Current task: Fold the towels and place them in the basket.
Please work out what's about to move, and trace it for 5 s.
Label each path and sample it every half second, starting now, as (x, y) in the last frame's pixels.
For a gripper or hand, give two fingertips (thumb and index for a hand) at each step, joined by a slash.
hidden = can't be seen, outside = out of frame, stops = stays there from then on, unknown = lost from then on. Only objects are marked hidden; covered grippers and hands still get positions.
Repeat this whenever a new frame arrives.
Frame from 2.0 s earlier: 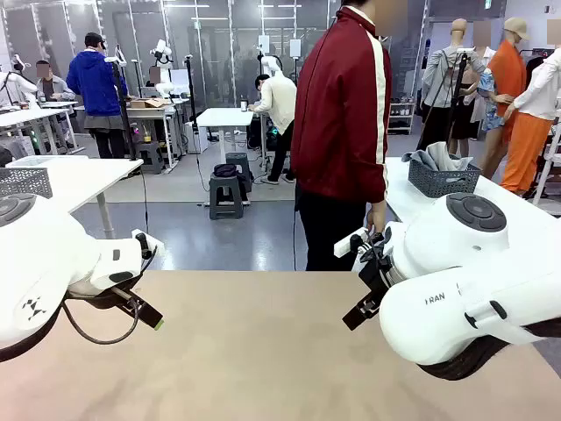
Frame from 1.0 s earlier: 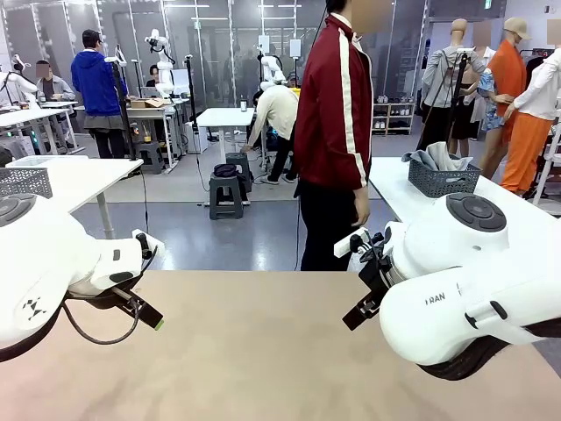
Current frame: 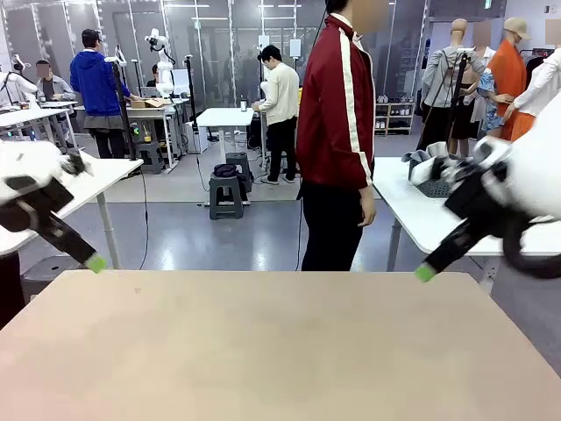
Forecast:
hand on the left: (373, 219)/(360, 226) (374, 220)/(361, 227) (375, 220)/(362, 228) (375, 220)/(362, 228) (373, 220)/(361, 227) (371, 219)/(359, 226) (366, 216)/(353, 222) (375, 203)/(366, 211) (396, 186)/(391, 195) (417, 168)/(415, 180) (427, 166)/(429, 178)
robot's left gripper: (98, 267)/(76, 247) (51, 237)/(31, 221) (39, 240)/(21, 223) (39, 241)/(20, 225) outside outside outside outside outside stops
robot's right gripper: (447, 255)/(422, 274) (506, 213)/(478, 233) (491, 223)/(464, 242) (490, 224)/(462, 242) (506, 184)/(481, 202) outside/(550, 90) outside outside outside stops

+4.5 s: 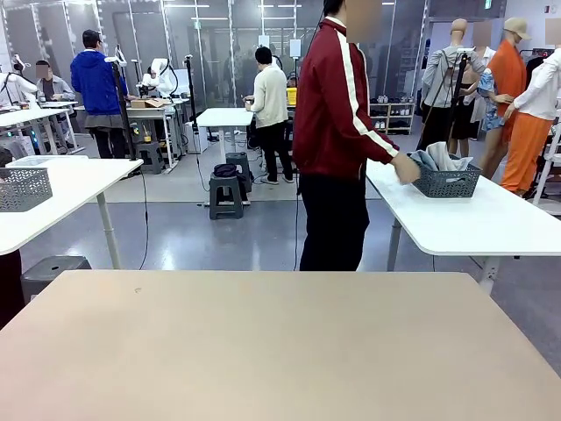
dark gray perforated basket: (444, 178) (439, 177) (435, 176) (425, 161) (428, 135) (436, 120) (438, 112) (436, 122) (446, 164) (487, 196) (513, 208)
green towel with loop: hidden hidden hidden hidden hidden hidden (419, 144) (400, 158) stops
green towel: hidden hidden hidden hidden hidden hidden (422, 147) (408, 161) stops
blue-gray towel: (424, 163) (423, 162) (422, 162) (416, 147) (415, 130) (405, 148) (406, 168) stops
light gray towel: (446, 159) (442, 158) (437, 157) (427, 142) (422, 128) (401, 152) (382, 161) (380, 161) (380, 161) hidden hidden
hand on the left: (417, 168)/(415, 180) (427, 166)/(429, 178) (436, 164)/(443, 176) (430, 148)/(437, 159) (433, 124)/(438, 133) (443, 111)/(450, 116) (444, 108)/(451, 113) (439, 115)/(446, 122) (414, 162)/(418, 173) (361, 214)/(358, 225) (329, 229)/(325, 238)
hand on the right: outside outside outside outside outside outside outside (413, 110)/(421, 111) (419, 144)/(432, 142) (440, 175)/(458, 172) (464, 181)/(477, 184)

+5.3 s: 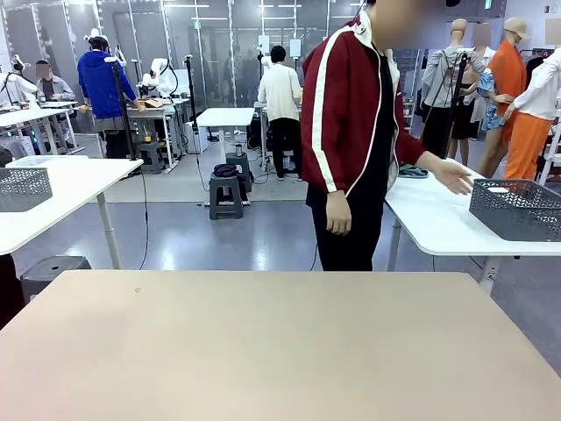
green towel with loop: (399, 159) (399, 159) (399, 157) (405, 144) (406, 148) (386, 174) (333, 195) (269, 212) (265, 222) (266, 259) (263, 303)
hand on the left: (349, 225)/(345, 234) (368, 230)/(357, 239) (358, 243)/(345, 251) (360, 243)/(347, 253) (384, 197)/(380, 207) (390, 141)/(393, 151) (326, 151)/(327, 160) (243, 170)/(244, 179) (207, 184)/(211, 195) (204, 213)/(207, 225) (206, 245)/(206, 259)
hand on the right: (469, 174)/(472, 187) (414, 170)/(427, 165) (394, 165)/(406, 162) (398, 129)/(408, 127) (405, 113)/(414, 110) (385, 127)/(394, 125) (337, 153)/(335, 161) (309, 173)/(304, 182) (318, 181)/(311, 193) (322, 215)/(320, 225) (324, 256)/(327, 263)

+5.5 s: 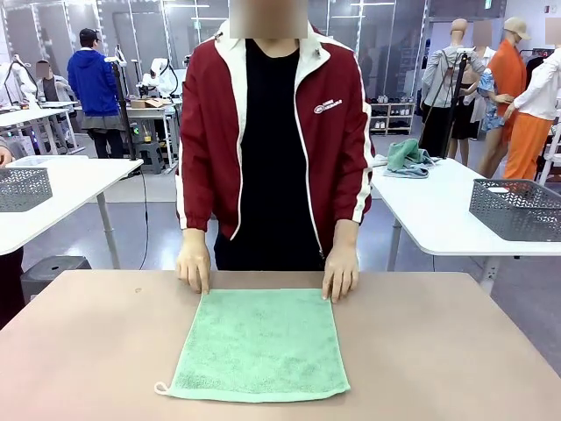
hand on the left: (208, 277)/(206, 293) (199, 265)/(197, 277) (202, 258)/(200, 267) (246, 263)/(242, 272) (273, 257)/(267, 264) outside outside outside outside outside outside
hand on the right: (325, 296)/(334, 301) (341, 260)/(350, 265) (351, 230)/(360, 236) (342, 220)/(349, 228) (345, 209)/(352, 210) outside outside outside (386, 139)/(394, 139) (388, 146)/(396, 142) (397, 137)/(408, 132)
robot's left gripper: outside outside outside (47, 224)/(72, 159) (53, 285)/(88, 216) (53, 281)/(88, 212) (90, 323)/(121, 253) (117, 402)/(142, 333) (139, 417)/(162, 354) outside/(177, 365) outside/(177, 365)
robot's right gripper: outside outside (463, 75)/(468, 102) (365, 207)/(381, 269) (359, 258)/(385, 325) (359, 253)/(385, 320) (340, 283)/(360, 350) (338, 363)/outside (328, 371)/outside (316, 385)/outside (316, 384)/outside

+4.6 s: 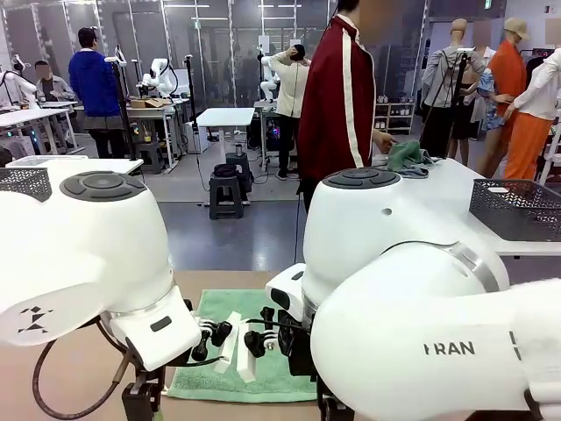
green towel: (406, 155) (407, 152) (407, 141) (394, 161) (391, 168) (400, 164) (403, 161) (410, 160) (410, 168) (411, 175) (412, 181)
hand on the left: outside outside (408, 145)/(408, 155) (413, 120)/(418, 129) (409, 122)/(412, 130) (419, 113)/(422, 121) (436, 107)/(441, 111) (437, 112)/(443, 117) (441, 119)/(447, 125) (430, 136)/(431, 144) (424, 148)/(422, 158)
hand on the right: (388, 147)/(397, 143) (400, 134)/(411, 130) (401, 112)/(411, 107) (405, 116)/(414, 114) (403, 118)/(412, 117) (403, 119)/(413, 117) outside outside outside outside outside
robot's left gripper: outside/(176, 364) outside/(177, 365) outside/(168, 377) outside/(184, 382) outside/(183, 379) (173, 419)/(186, 376) (172, 415)/(183, 382) (173, 407)/(181, 380) (177, 393)/(178, 388) stops
robot's right gripper: (316, 385)/outside (316, 384)/outside (320, 387)/outside (321, 395)/outside (331, 382)/outside (333, 376)/outside (334, 379)/(341, 417) (333, 377)/(338, 410) (336, 393)/(337, 402) (336, 396)/(336, 398) (336, 396)/(336, 397)

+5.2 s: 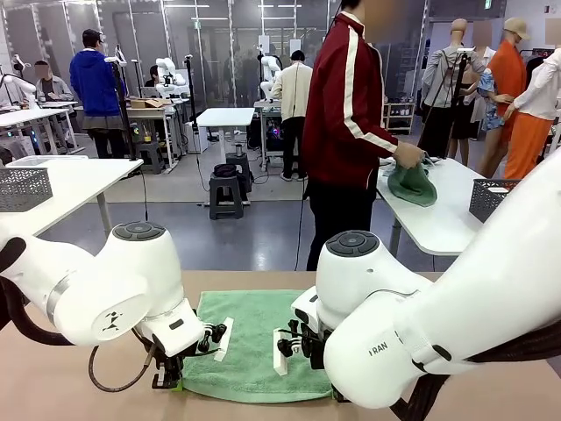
green towel with loop: (261, 346) (262, 338) (263, 331) (263, 326) (263, 318) (263, 312) stops
green towel: (412, 182) (437, 154) (440, 156) (430, 179) hidden hidden hidden hidden hidden hidden hidden
hand on the left: (422, 153)/(420, 162) (452, 121)/(456, 129) (448, 132)/(451, 140) (422, 170)/(419, 180) outside outside outside outside outside outside outside
robot's left gripper: (177, 390)/(178, 387) (180, 377)/(181, 374) (186, 346)/(187, 342) (200, 321)/(201, 318) (210, 300)/(210, 297) (203, 281)/(203, 278) (205, 281)/(205, 279) (209, 292)/(209, 290) (210, 291)/(210, 289) (200, 294)/(200, 292) (204, 293)/(202, 282)
robot's right gripper: (336, 396)/(336, 397) (338, 380)/(338, 381) (334, 348)/(334, 349) (322, 325)/(323, 326) (315, 299)/(315, 300) (322, 284)/(322, 285) (321, 284)/(321, 285) (318, 291)/(318, 292) (313, 286)/(313, 287) (323, 288)/(323, 289) (320, 277)/(319, 289)

